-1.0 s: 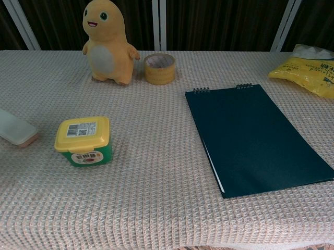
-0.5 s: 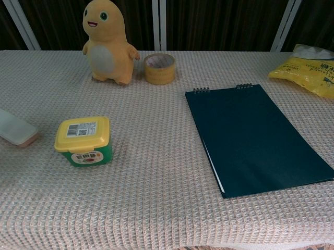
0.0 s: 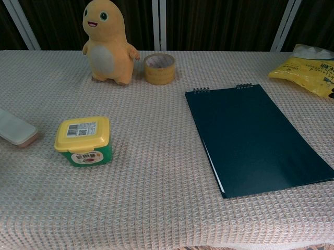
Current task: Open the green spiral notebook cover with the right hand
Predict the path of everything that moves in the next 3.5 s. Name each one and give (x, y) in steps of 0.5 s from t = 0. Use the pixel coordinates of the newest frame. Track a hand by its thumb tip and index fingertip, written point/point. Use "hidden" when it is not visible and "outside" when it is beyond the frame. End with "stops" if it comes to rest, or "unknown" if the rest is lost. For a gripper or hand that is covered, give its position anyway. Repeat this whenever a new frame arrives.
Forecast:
green spiral notebook: (252, 140) (252, 140) (250, 139) (248, 136) (248, 134) (242, 106) (239, 103) (238, 112)
right robot hand: outside (333, 175)/(305, 128) (328, 179)/(298, 142) (314, 164)/(309, 162) (312, 110)/(308, 108) (262, 5)/(258, 1) outside outside

